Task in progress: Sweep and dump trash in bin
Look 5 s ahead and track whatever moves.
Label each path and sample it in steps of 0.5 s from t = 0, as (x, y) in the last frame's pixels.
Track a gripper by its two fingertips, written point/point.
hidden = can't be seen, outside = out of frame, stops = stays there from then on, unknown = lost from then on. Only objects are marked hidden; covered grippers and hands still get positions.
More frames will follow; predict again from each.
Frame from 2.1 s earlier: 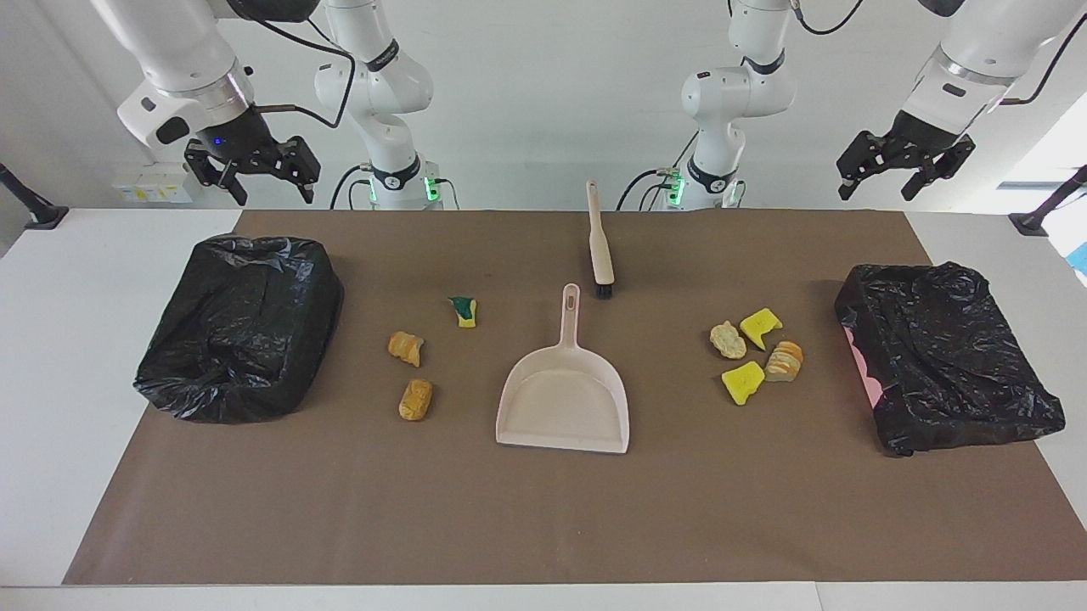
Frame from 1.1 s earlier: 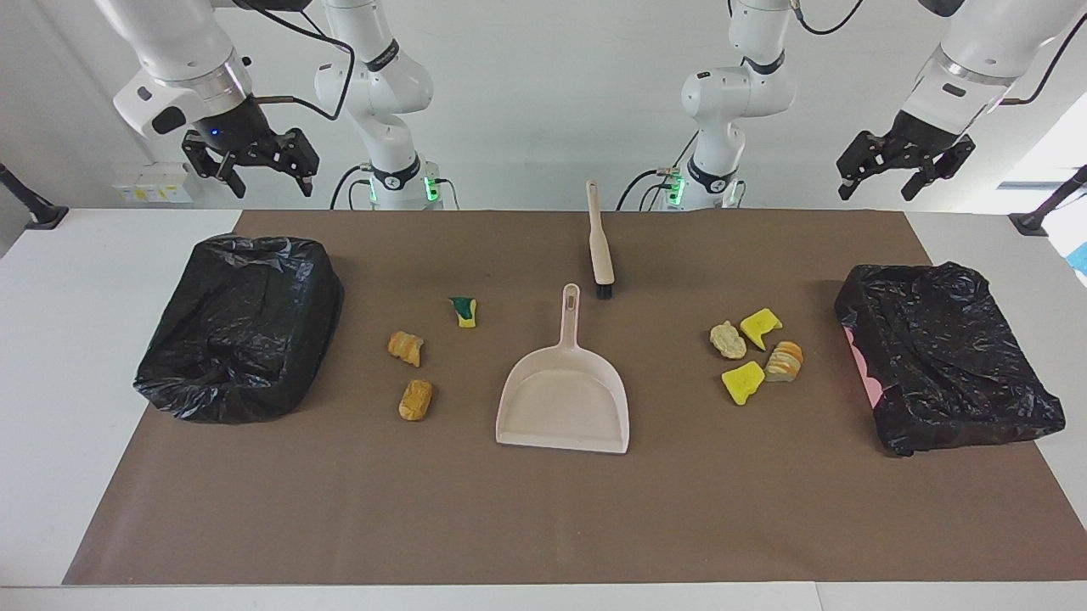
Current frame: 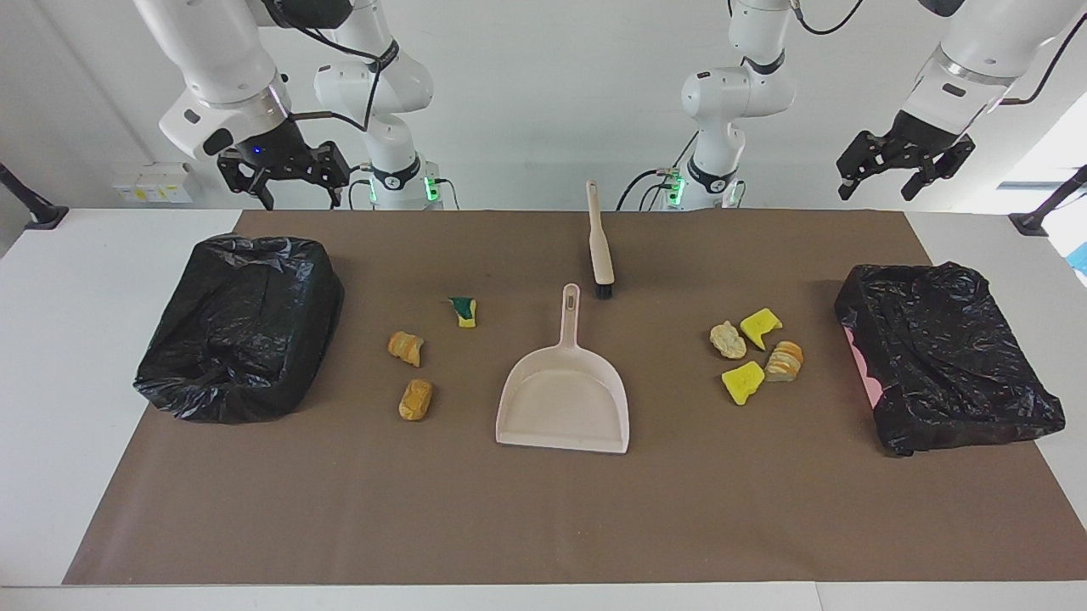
beige dustpan: (564, 387) (564, 387) (564, 387) (564, 387) (564, 387) (564, 387) (564, 386) (562, 381) (555, 358) (542, 350) (523, 340)
robot's left gripper: (847, 196)/(904, 196) (847, 196)/(904, 196) (847, 196)/(904, 196) (847, 196)/(904, 196) (847, 196)/(904, 196) (847, 196)/(904, 196) (846, 196)/(904, 196) (832, 204)/(891, 206) (710, 226)/(763, 225) (630, 216)/(676, 216) (587, 215)/(627, 217)
robot's right gripper: (273, 206)/(335, 203) (346, 256)/(406, 252) (443, 306)/(498, 304) (513, 321)/(564, 325) (547, 322)/(591, 325) (556, 324)/(581, 326) (561, 327)/(576, 328) (528, 303)/(545, 299) (496, 300)/(510, 291) (468, 315)/(477, 302) (453, 335)/(455, 321)

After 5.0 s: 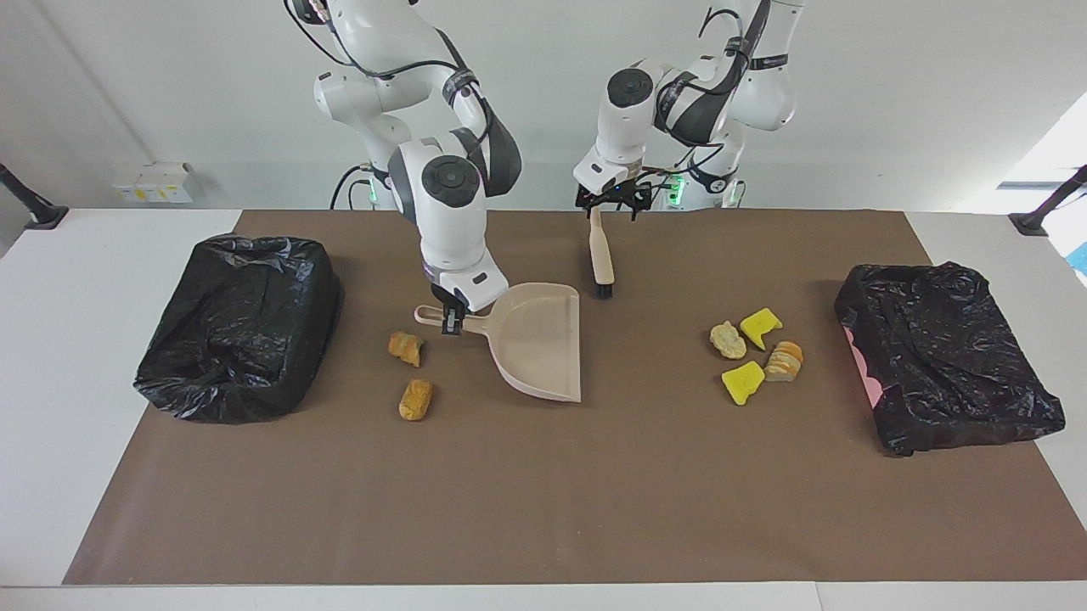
beige dustpan: (523, 339) (516, 341) (525, 334) (520, 336) (523, 337) (532, 340) (547, 333) (560, 329) stops
beige hand brush: (600, 244) (600, 244) (600, 244) (600, 244) (602, 246) (625, 252) (711, 266) (789, 289) (844, 314) (821, 339) (765, 335)
notched yellow sponge piece: (761, 326) (761, 326) (761, 326) (761, 326) (761, 326) (761, 326) (761, 326) (761, 326) (761, 326) (761, 326) (724, 318)
yellow sponge piece: (742, 382) (742, 382) (742, 382) (742, 382) (742, 382) (742, 382) (742, 382) (742, 382) (742, 382) (742, 382) (716, 384)
pale bread chunk: (727, 339) (727, 339) (727, 339) (727, 339) (727, 339) (727, 339) (727, 339) (727, 339) (727, 339) (727, 339) (692, 332)
striped bread piece: (783, 362) (783, 362) (783, 362) (783, 362) (783, 362) (783, 362) (783, 362) (783, 362) (783, 362) (783, 362) (737, 355)
robot's left gripper: (587, 216)/(628, 218) (574, 209)/(613, 212) (574, 208)/(611, 211) (573, 205)/(602, 209) (584, 208)/(595, 209) (605, 206)/(616, 206) (687, 215)/(699, 214) (767, 234)/(780, 234) (821, 272)/(835, 271) (797, 293)/(811, 293) (745, 289)/(758, 289)
robot's right gripper: (454, 335)/(456, 321) (450, 341)/(450, 328) (457, 338)/(457, 325) (457, 340)/(456, 327) (462, 341)/(462, 328) (468, 338)/(468, 325) (488, 330)/(487, 317) (501, 325)/(501, 312) stops

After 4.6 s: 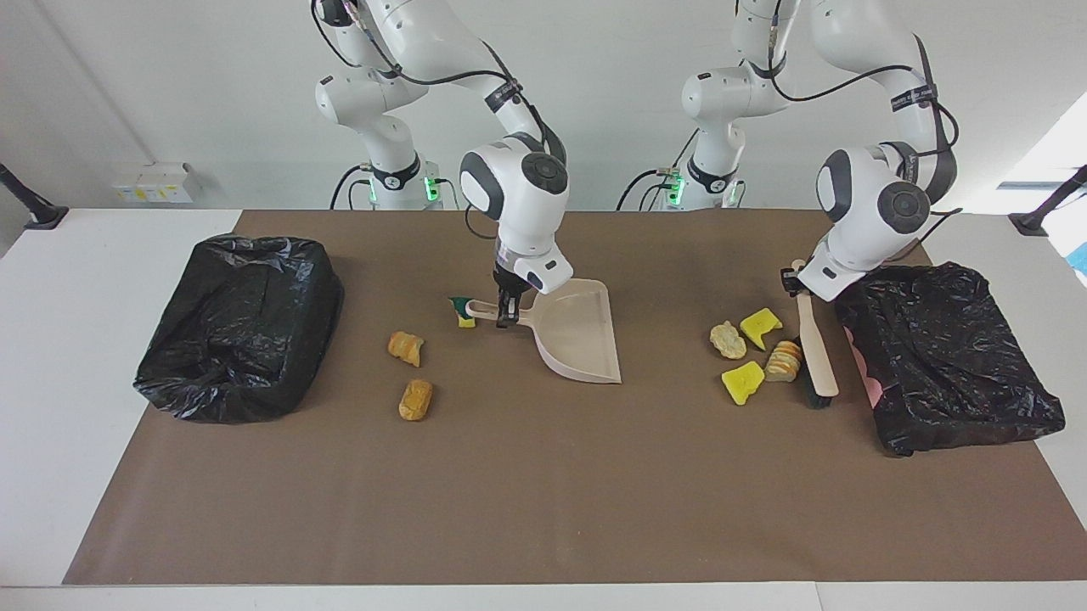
beige hand brush: (814, 345) (752, 332) (691, 319) (642, 308) (641, 308) (699, 331) (727, 363) (717, 386) (687, 362) (652, 330) (631, 314)
notched yellow sponge piece: (761, 326) (714, 316) (667, 306) (625, 298) (600, 298) stops
yellow sponge piece: (742, 382) (709, 385) (676, 387) (662, 389) (662, 389) (662, 389) (662, 389) (662, 389) (653, 378) (631, 355) (615, 349)
pale bread chunk: (727, 339) (683, 330) (640, 321) (595, 310) (567, 303) stops
striped bread piece: (783, 362) (725, 353) (668, 345) (612, 336) (575, 333) stops
robot's left gripper: (792, 294)/(805, 294) (732, 287)/(745, 287) (661, 268)/(673, 269) (610, 255)/(622, 257) (615, 255)/(627, 256) (690, 275)/(704, 277) (754, 317)/(769, 321) (724, 330)/(737, 335) (709, 303)/(721, 308) (665, 284)/(676, 289) (637, 262)/(648, 268)

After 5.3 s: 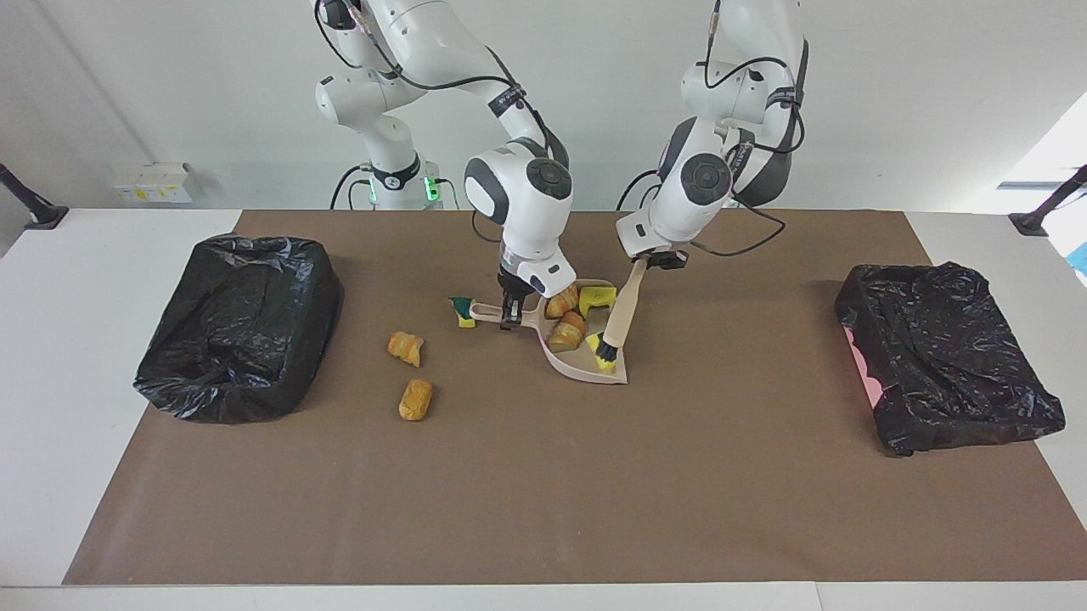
beige dustpan: (569, 329) (569, 329) (569, 329) (569, 329) (569, 329) (568, 329) (567, 329) (564, 330) (544, 338) (418, 332) (304, 320)
beige hand brush: (623, 309) (628, 302) (613, 278) (616, 271) (620, 264) (629, 242) (632, 249) (638, 252) (716, 275) (790, 280) (760, 274)
notched yellow sponge piece: (596, 300) (596, 300) (594, 299) (594, 299) (594, 299) (593, 297) (591, 297) (590, 296) (577, 302) (462, 291) (356, 278)
yellow sponge piece: (603, 351) (606, 345) (593, 318) (596, 312) (598, 306) (604, 292) (601, 311) (599, 313) (584, 321) (463, 311) (354, 299)
pale bread chunk: (562, 302) (562, 302) (560, 302) (560, 302) (560, 302) (559, 302) (559, 302) (556, 302) (540, 307) (418, 301) (308, 289)
striped bread piece: (567, 333) (567, 333) (566, 333) (566, 333) (566, 333) (566, 333) (564, 333) (561, 333) (542, 341) (420, 337) (308, 326)
robot's left gripper: (635, 260)/(647, 266) (637, 252)/(649, 257) (624, 227)/(635, 232) (629, 224)/(640, 229) (638, 205)/(649, 210) (644, 188)/(656, 193) (644, 199)/(655, 204) (650, 208)/(663, 211) (734, 228)/(749, 228) (793, 230)/(808, 230) (717, 213)/(730, 214)
robot's right gripper: (506, 329)/(506, 317) (505, 329)/(506, 317) (503, 331)/(504, 319) (503, 331)/(504, 319) (503, 331)/(504, 319) (502, 331)/(502, 319) (501, 331)/(502, 319) (497, 328)/(498, 316) (445, 339)/(448, 326) (341, 340)/(345, 325) (193, 322)/(198, 307)

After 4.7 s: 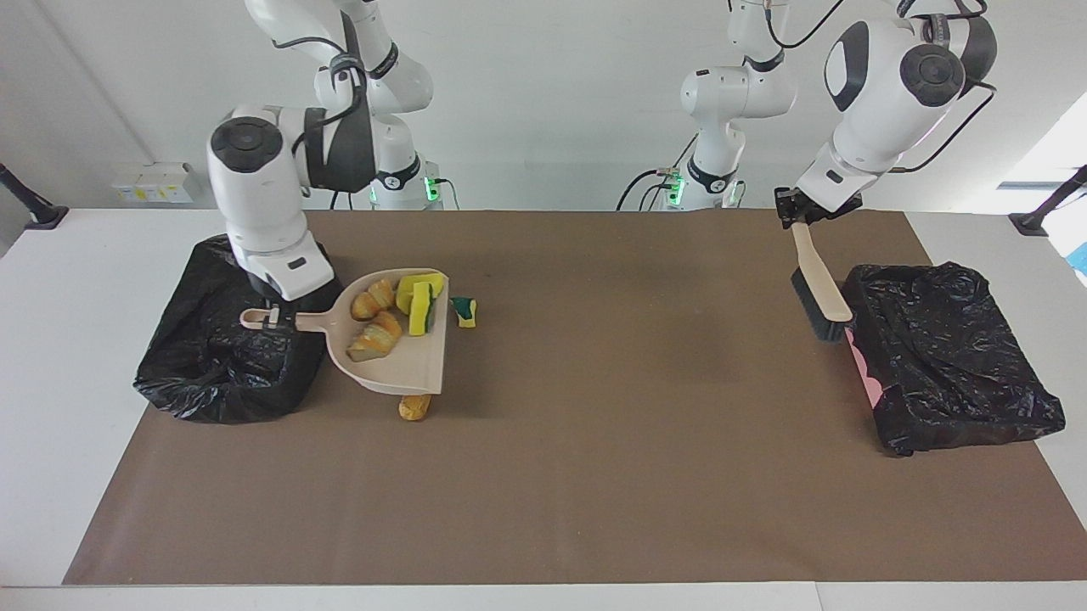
beige dustpan: (372, 329) (266, 314) (177, 301) (196, 297) (179, 281) (166, 270) (175, 266) (169, 256) (247, 276) (346, 305) (397, 334)
beige hand brush: (817, 282) (728, 270) (641, 262) (595, 269) (584, 268) (580, 268) stops
notched yellow sponge piece: (419, 287) (319, 274) (235, 263) (259, 268) (268, 275) (258, 278) (256, 277) (253, 275) hidden (253, 275) (253, 275)
yellow sponge piece: (419, 307) (317, 294) (232, 283) (257, 289) (264, 297) (255, 299) (254, 296) (251, 294) hidden (253, 294) (253, 294)
pale bread chunk: (374, 299) (271, 284) (184, 271) (214, 272) (217, 262) (215, 254) (263, 266) (292, 275) hidden (290, 280) (290, 280)
striped bread piece: (375, 336) (270, 320) (183, 306) (207, 303) (202, 290) (200, 282) (249, 302) (275, 322) hidden (285, 312) (285, 312)
robot's left gripper: (783, 225)/(797, 225) (679, 207)/(693, 208) (601, 219)/(613, 218) (574, 226)/(585, 225) (568, 222)/(580, 222) (565, 224)/(577, 224) (561, 231)/(573, 231) (559, 230)/(590, 228) (605, 247)/(646, 241) (685, 254)/(728, 252) (764, 253)/(811, 253)
robot's right gripper: (285, 336)/(290, 321) (147, 314)/(153, 299) (75, 298)/(81, 284) (111, 278)/(118, 265) (83, 254)/(90, 241) (64, 248)/(69, 235) (77, 238)/(83, 225) (52, 221)/(60, 208) (148, 249)/(157, 237) (265, 275)/(275, 264) (363, 292)/(376, 284)

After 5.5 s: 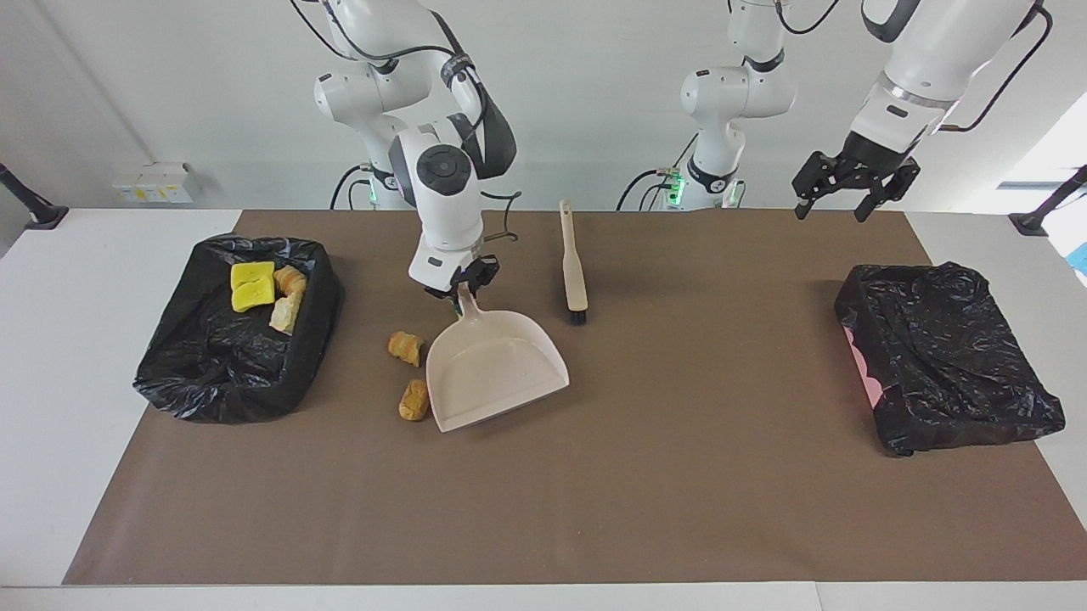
beige dustpan: (489, 362) (521, 379) (553, 397) (571, 407) stops
robot's left gripper: (803, 215)/(857, 217) (818, 190)/(877, 192) (829, 209)/(887, 211) (829, 209)/(887, 211) (829, 209)/(887, 211) (829, 209)/(887, 211) (829, 209)/(887, 211) (829, 209)/(887, 211) (829, 209)/(887, 211) (827, 209)/(886, 211) (826, 225)/(887, 228)
robot's right gripper: (456, 301)/(471, 296) (528, 322)/(543, 320) (555, 340)/(572, 340) (539, 322)/(585, 321) (540, 265)/(584, 261) (528, 218)/(572, 215) (543, 236)/(584, 232) (552, 241)/(585, 238) (556, 242)/(580, 239) (561, 240)/(572, 239) (532, 226)/(543, 226)

